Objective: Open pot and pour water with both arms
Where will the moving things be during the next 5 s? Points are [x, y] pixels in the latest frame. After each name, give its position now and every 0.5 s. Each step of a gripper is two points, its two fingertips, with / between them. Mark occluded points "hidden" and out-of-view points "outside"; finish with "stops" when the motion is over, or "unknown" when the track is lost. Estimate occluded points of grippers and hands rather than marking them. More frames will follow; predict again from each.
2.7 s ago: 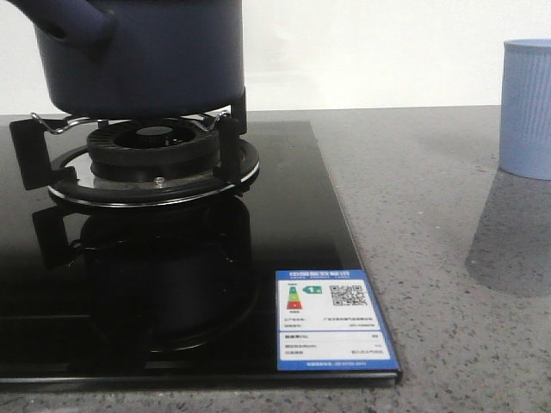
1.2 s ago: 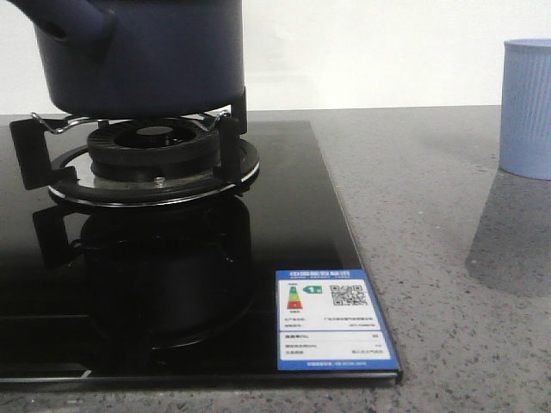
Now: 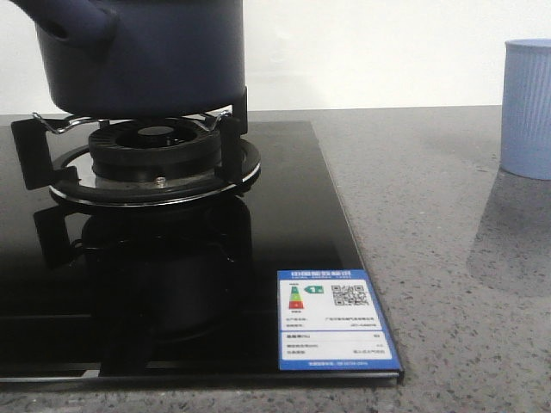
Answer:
light blue ribbed cup: [534, 109] [534, 109] [534, 109] [536, 109] [536, 103] [519, 68] [478, 9] hidden hidden hidden hidden
right gripper: outside outside [510, 121]/[549, 107] [501, 118]/[545, 105] [498, 112]/[541, 100] [479, 83]/[523, 70] [432, 7]/[482, 0] outside outside outside outside

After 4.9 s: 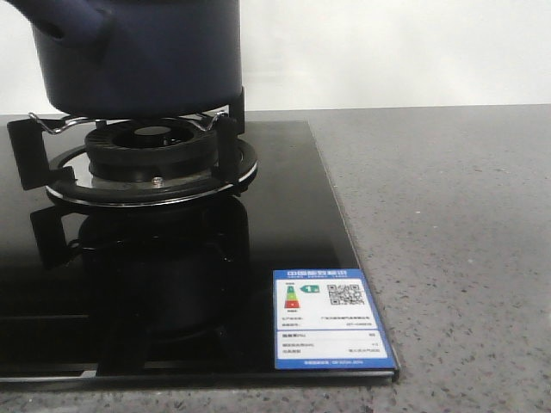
light blue ribbed cup: hidden hidden hidden hidden hidden hidden hidden hidden hidden [531, 72] [512, 108]
right gripper: outside outside outside outside outside outside outside outside outside [498, 85]/[534, 73] [473, 125]/[514, 109]

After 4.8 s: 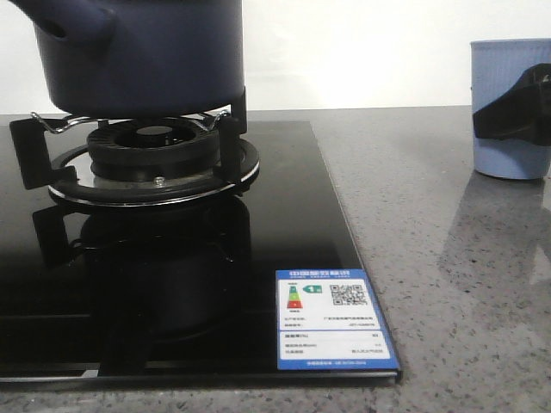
right gripper: [475, 125]/[513, 108] [470, 127]/[514, 110] [489, 136]/[531, 118] [510, 145]/[548, 126] outside outside outside outside outside outside outside

